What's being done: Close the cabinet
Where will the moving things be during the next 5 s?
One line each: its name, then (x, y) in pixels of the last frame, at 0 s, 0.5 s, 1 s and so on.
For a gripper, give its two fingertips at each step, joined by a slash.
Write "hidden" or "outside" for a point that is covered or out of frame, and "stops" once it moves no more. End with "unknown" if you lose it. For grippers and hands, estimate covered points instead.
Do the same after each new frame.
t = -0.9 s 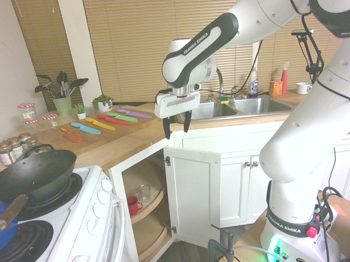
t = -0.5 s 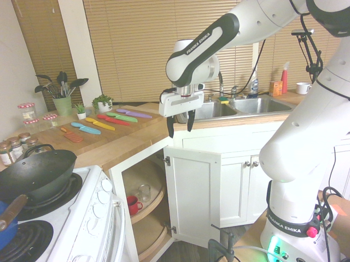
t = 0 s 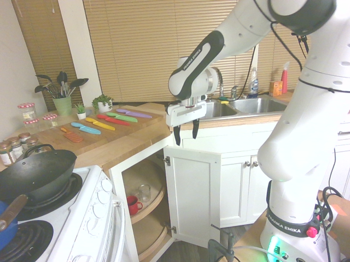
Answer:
white cabinet door: (194, 197) (194, 197) (194, 197) (194, 197) (194, 197) (194, 197) (194, 197) (194, 197) (194, 197) (193, 199) (180, 205)
robot gripper: (178, 145)/(195, 139) (188, 146)/(202, 141) (193, 145)/(207, 141) (199, 144)/(211, 140) (201, 148)/(213, 146) (200, 151)/(213, 150) (201, 153)/(211, 152) (203, 153)/(208, 152) (204, 154)/(206, 154) (203, 160)/(205, 159) (186, 167)/(188, 166)

